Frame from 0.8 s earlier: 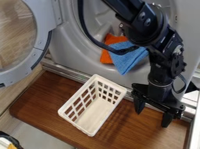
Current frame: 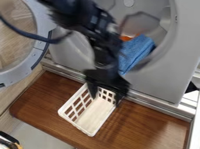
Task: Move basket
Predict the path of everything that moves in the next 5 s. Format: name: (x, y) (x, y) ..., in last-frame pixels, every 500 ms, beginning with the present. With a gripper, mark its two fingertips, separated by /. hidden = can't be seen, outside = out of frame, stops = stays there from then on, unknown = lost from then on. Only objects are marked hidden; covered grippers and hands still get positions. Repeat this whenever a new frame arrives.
white plastic basket: (92, 105) (92, 105) (92, 105) (94, 105) (98, 108) (105, 114) (131, 128) (148, 138) (154, 137) (161, 137) (167, 137)
black robot gripper: (93, 98)/(117, 106) (79, 92)/(100, 100) (73, 89)/(90, 97) (78, 91)/(89, 99) (82, 94)/(87, 98) (88, 97)/(93, 100) (111, 110)/(117, 113) (127, 118)/(134, 121) (131, 116)/(144, 121) (135, 115)/(154, 121) (140, 114)/(164, 120)

